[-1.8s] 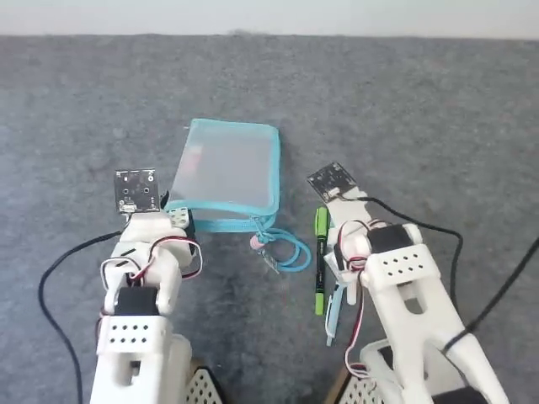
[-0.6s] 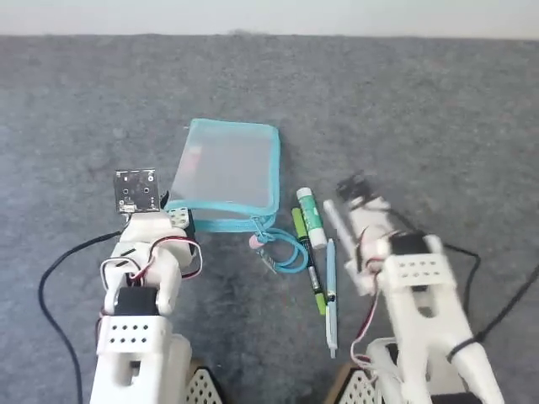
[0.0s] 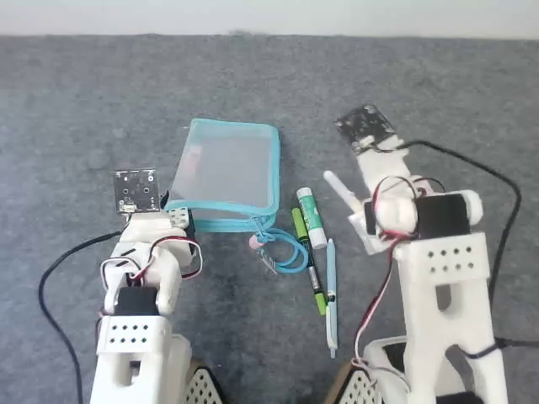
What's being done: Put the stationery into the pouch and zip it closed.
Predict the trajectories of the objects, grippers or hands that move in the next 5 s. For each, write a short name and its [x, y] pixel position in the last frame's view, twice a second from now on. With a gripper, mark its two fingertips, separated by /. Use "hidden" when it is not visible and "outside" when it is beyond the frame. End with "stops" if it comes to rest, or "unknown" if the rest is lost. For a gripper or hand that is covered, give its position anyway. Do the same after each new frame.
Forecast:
blue mesh zipper pouch: [226, 175] [226, 174] [224, 173] [224, 173] [222, 173] [211, 172] [200, 170] stops
lilac and cream pen: [360, 210] [332, 199] [280, 292] [249, 352] [249, 353] hidden hidden [249, 354] [248, 355] [258, 335] [275, 301]
light blue pen: [331, 298] [331, 298] [331, 298] [342, 298] stops
pink eraser: [192, 160] [192, 160] [190, 157] [190, 157] [188, 157] [177, 157] [165, 157] stops
left gripper: [166, 194]/[171, 198] [166, 191]/[171, 196] [165, 187]/[171, 192] [165, 187]/[171, 192] [163, 187]/[169, 192] [153, 187]/[159, 192] [143, 188]/[150, 192] stops
right gripper: [367, 227]/[377, 220] [344, 224]/[358, 214] [296, 284]/[310, 271] [296, 288]/[306, 278] [286, 324]/[293, 308] [267, 362]/[271, 336] [263, 370]/[269, 342] [260, 379]/[267, 352] [262, 375]/[267, 360] [271, 352]/[276, 342] [286, 316]/[292, 307]

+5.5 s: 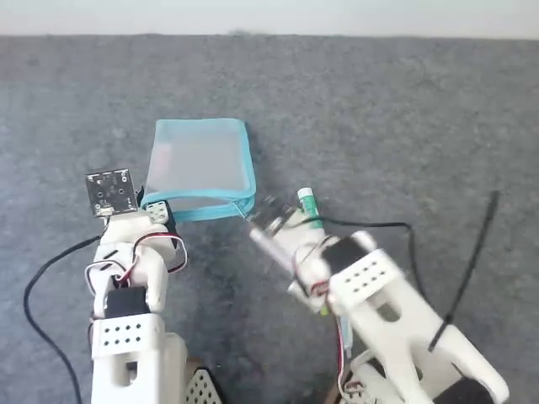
blue mesh zipper pouch: [200, 170] [193, 169] [187, 168] [185, 167] [174, 167] [213, 168] [225, 168] [225, 167] [219, 161] [214, 163] [211, 166]
lilac and cream pen: [292, 267] [322, 243] [353, 219] [357, 232] [372, 231] [330, 219] [275, 231] [236, 202] [216, 169] [210, 158] [208, 153]
pink eraser: [163, 157] [156, 158] [149, 159] [147, 159] [135, 160] [198, 143] [222, 133] hidden hidden hidden hidden
left gripper: [142, 188]/[149, 192] [136, 187]/[143, 191] [130, 187]/[137, 190] [129, 187]/[136, 190] [117, 187]/[125, 190] [156, 183]/[163, 187] [169, 183]/[176, 187] [169, 183]/[176, 187] [169, 183]/[176, 187] [163, 183]/[170, 187] [156, 183]/[163, 187]
right gripper: [300, 281]/[308, 273] [327, 260]/[337, 254] [355, 240]/[365, 236] [361, 250]/[371, 246] [378, 249]/[388, 243] [345, 247]/[355, 239] [287, 249]/[296, 240] [240, 213]/[249, 204] [219, 186]/[233, 174] [251, 211]/[268, 199] [294, 248]/[315, 238]

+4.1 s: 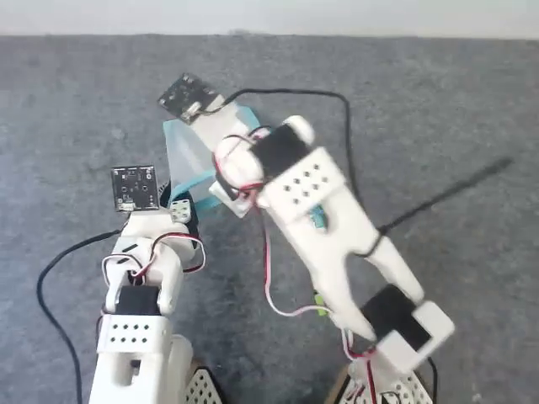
blue mesh zipper pouch: [217, 160] [214, 163] [210, 166] stops
lilac and cream pen: [212, 162] [210, 157] [208, 152] stops
light blue pen: [342, 298] [342, 298] [342, 298] [344, 297] [355, 260] [362, 236] [361, 237] [357, 244] [345, 223] [315, 223] [267, 231]
left gripper: [169, 183]/[176, 187] [162, 183]/[169, 187] [154, 183]/[161, 187] [150, 184]/[157, 189] [151, 186]/[157, 190] stops
right gripper: [216, 182]/[231, 168] [259, 219]/[277, 207] [303, 256]/[324, 245] [332, 278]/[349, 271] [345, 247]/[355, 243] [348, 214]/[365, 209] [344, 234]/[367, 228] [349, 238]/[360, 234] [343, 230]/[354, 223] [320, 238]/[330, 229] [275, 246]/[284, 235]

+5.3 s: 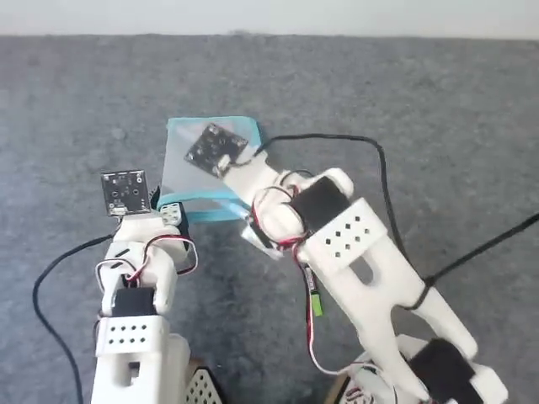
light blue pen: [246, 215] [222, 197] [216, 192] [216, 192] [216, 192] [222, 168] stops
right gripper: [251, 226]/[259, 217] [231, 205]/[245, 190] [271, 211]/[286, 197] [296, 245]/[306, 236] [240, 240]/[248, 231] [237, 219]/[245, 211] [261, 216]/[269, 208] [315, 256]/[325, 248] [306, 254]/[326, 241] [303, 248]/[325, 237] [303, 245]/[320, 237]

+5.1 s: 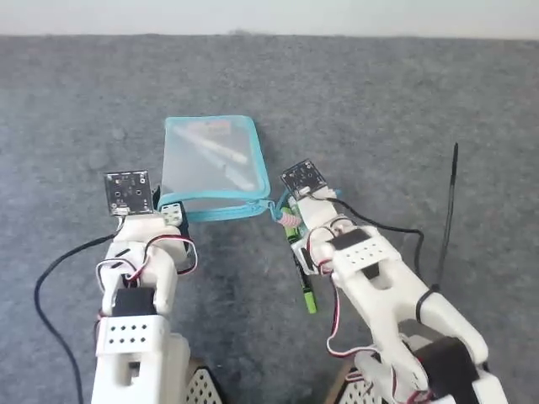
lilac and cream pen: [211, 146] [211, 146] [211, 146] [207, 143] [203, 140] [199, 137] [212, 139] [213, 141] stops
light blue pen: [226, 168] [226, 168] [226, 168] [222, 165] [219, 161] [216, 157] [227, 158] [225, 161] [220, 165] stops
green and white glue stick: [304, 221] [351, 205] [371, 203] [307, 186] [244, 170] [181, 153] [185, 148] stops
green and black marker: [299, 260] [312, 258] [312, 258] [312, 258] [312, 258] [312, 258] [312, 258] [312, 258] [312, 258] [312, 258] hidden
left gripper: [158, 188]/[165, 193] [158, 188]/[165, 193] [158, 188]/[165, 193] [161, 189]/[168, 193] [164, 189]/[171, 194] [167, 190]/[174, 194] [169, 190]/[176, 194] [162, 190]/[169, 194] [153, 190]/[160, 194] stops
right gripper: [303, 244]/[319, 237] [353, 231]/[368, 224] [373, 231]/[388, 224] [318, 219]/[334, 209] [263, 206]/[280, 194] [208, 194]/[227, 179] [260, 193]/[278, 180] [298, 271]/[314, 259] [301, 287]/[318, 274] [302, 293]/[321, 280] [302, 295]/[316, 286]

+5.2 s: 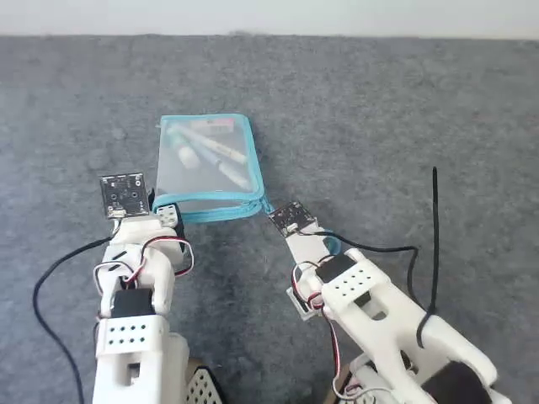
lilac and cream pen: [211, 144] [211, 144] [211, 144] [211, 144] [211, 144] [211, 143] [211, 143] [211, 143] [207, 140] [199, 137] [211, 140]
green and black marker: hidden [344, 223] [340, 219] [378, 194] [344, 197] [273, 218] [248, 228] [252, 232] [245, 209] [223, 181] [222, 174]
left gripper: [153, 190]/[160, 194] [153, 190]/[160, 194] [153, 190]/[160, 194] [153, 190]/[160, 194] [155, 190]/[162, 194] [157, 190]/[164, 194] [157, 190]/[164, 194] [157, 190]/[164, 194] [161, 190]/[168, 194] [167, 189]/[174, 194] [168, 189]/[174, 194]
right gripper: [302, 295]/[313, 288] [344, 253]/[354, 246] [353, 238]/[362, 230] [386, 207]/[394, 198] [351, 211]/[360, 202] [288, 237]/[296, 228] [271, 249]/[279, 240] [272, 250]/[280, 241] [253, 221]/[261, 212] [221, 192]/[237, 180] [255, 200]/[271, 186]

